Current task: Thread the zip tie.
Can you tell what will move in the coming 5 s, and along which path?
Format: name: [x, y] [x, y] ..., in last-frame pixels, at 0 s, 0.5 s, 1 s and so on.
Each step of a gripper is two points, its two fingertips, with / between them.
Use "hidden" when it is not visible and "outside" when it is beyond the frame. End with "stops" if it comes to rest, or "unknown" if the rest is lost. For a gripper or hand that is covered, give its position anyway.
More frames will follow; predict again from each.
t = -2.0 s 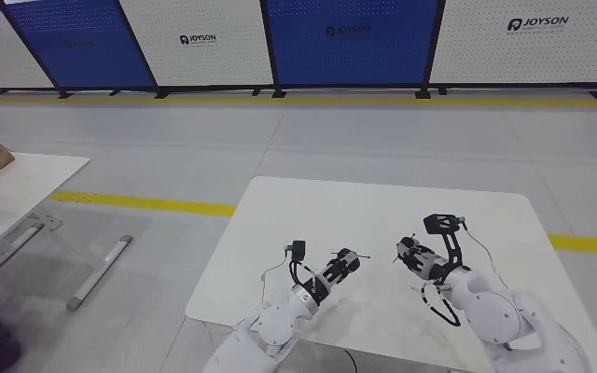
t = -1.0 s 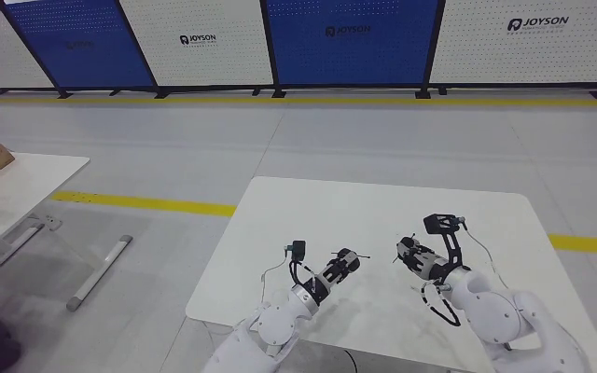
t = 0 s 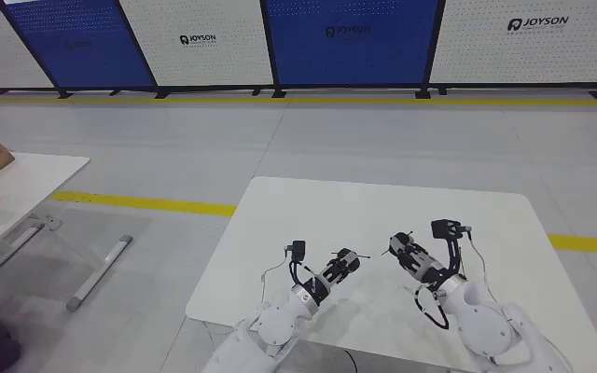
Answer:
black zip tie: [397, 243] [393, 242] [392, 244] [388, 249] [388, 250] [389, 249] [384, 251] [380, 253] [381, 254] [385, 257] [386, 258]
robot's right gripper: [389, 239]/[389, 239] [387, 235]/[387, 235] [387, 239]/[388, 239] [383, 242]/[384, 242] [381, 244]/[381, 244] [383, 244]/[383, 244] [378, 244]/[378, 244] [373, 248]/[373, 248] [373, 248]/[374, 248] [369, 246]/[382, 249] [369, 253]/[385, 256]

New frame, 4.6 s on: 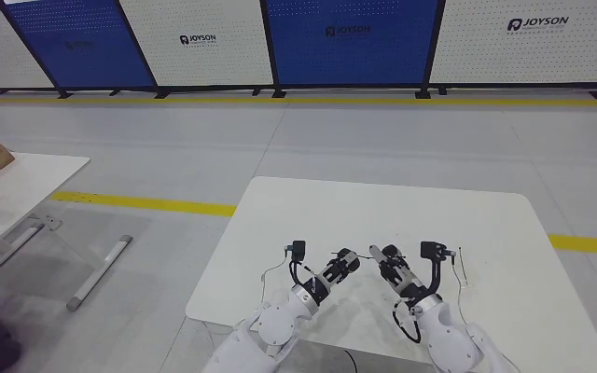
black zip tie: [386, 257] [386, 258] [382, 258] [376, 257] [377, 257] [377, 257] [376, 257] [373, 256] stops
robot's right gripper: [369, 247]/[383, 250] [370, 253]/[385, 256] [373, 253]/[373, 253] [367, 253]/[367, 253] [369, 252]/[369, 252] [368, 252]/[369, 252] [368, 251]/[368, 251] [364, 253]/[367, 253] [363, 256]/[392, 257] [366, 252]/[383, 252] [371, 251]/[371, 251]

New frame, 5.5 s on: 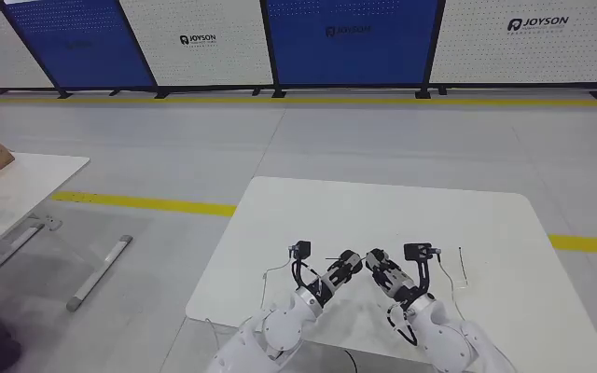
black zip tie: [345, 258] [349, 256] [353, 254] [353, 252] [351, 249] [349, 245] [350, 245] [353, 246] stops
black zip tie: [366, 258] [372, 255] [378, 251] [380, 249] [382, 246] [379, 239] [380, 237] [384, 239] stops
robot's left gripper: [359, 253]/[359, 253] [356, 251]/[358, 250] [346, 255]/[362, 246] [357, 247]/[358, 246] [356, 244]/[356, 244] [350, 238]/[350, 238] [353, 240]/[353, 240] [356, 242]/[356, 241] [357, 243]/[357, 243] [360, 245]/[360, 245] [362, 250]/[362, 250]
robot's right gripper: [366, 253]/[366, 253] [371, 252]/[371, 252] [381, 247]/[381, 247] [381, 245]/[381, 245] [374, 246]/[381, 246] [374, 255]/[409, 258] [371, 258]/[411, 257] [367, 258]/[401, 260] [367, 255]/[382, 255] [364, 254]/[379, 254] [366, 252]/[377, 252]

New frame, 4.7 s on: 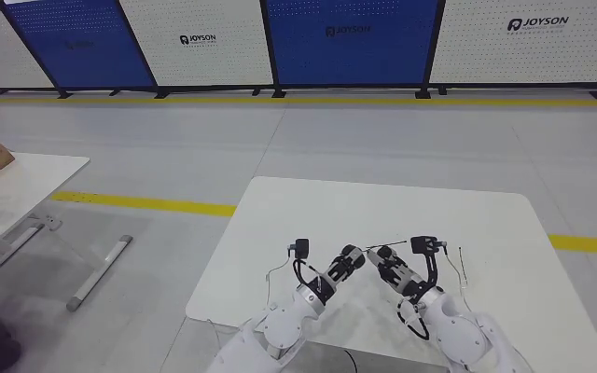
robot's right gripper: [365, 252]/[377, 252] [364, 255]/[376, 255] [370, 255]/[384, 255] [369, 257]/[383, 257] [368, 255]/[382, 253] [368, 254]/[383, 252] [369, 253]/[380, 252] [369, 252]/[376, 251] [371, 254]/[371, 254] [367, 257]/[367, 257] [366, 257]/[366, 257]

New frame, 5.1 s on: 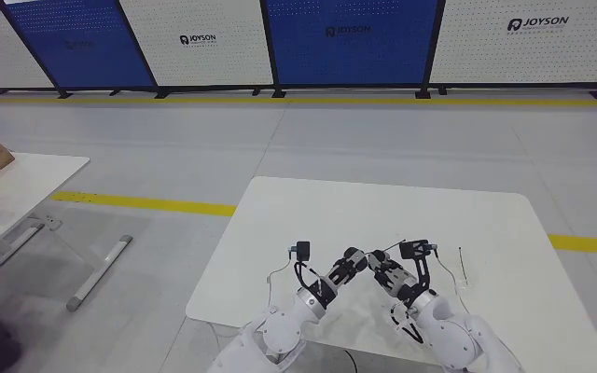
robot's left gripper: [363, 250]/[363, 250] [363, 248]/[363, 248] [363, 252]/[365, 250] [356, 261]/[368, 250] [364, 254]/[368, 251] [366, 252]/[366, 252] [367, 253]/[367, 253] [362, 251]/[362, 251] [360, 259]/[369, 251] [364, 253]/[365, 251] [362, 250]/[362, 250]

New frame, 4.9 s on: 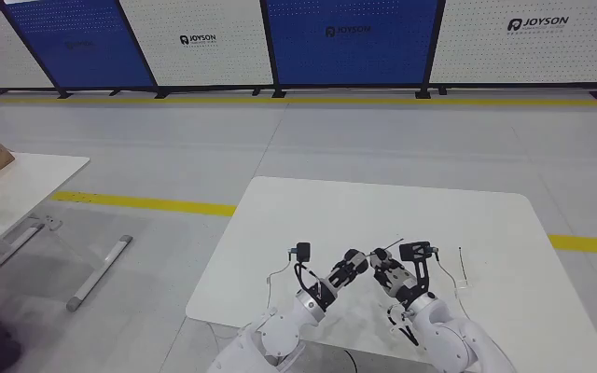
black zip tie: [359, 257] [354, 253] [354, 253] [356, 254] [356, 256] [350, 254] stops
robot's left gripper: [364, 252]/[364, 252] [359, 246]/[359, 246] [358, 247]/[358, 247] [363, 254]/[363, 254] [358, 246]/[358, 246] [338, 247]/[351, 238] [337, 250]/[356, 246] [340, 249]/[362, 246] [345, 250]/[365, 248] [359, 245]/[361, 245] [360, 246]/[360, 246]
robot's right gripper: [369, 253]/[370, 253] [361, 258]/[395, 254] [377, 253]/[401, 252] [384, 246]/[390, 246] [385, 247]/[385, 247] [380, 247]/[380, 247] [386, 243]/[386, 243] [378, 246]/[379, 246] stops

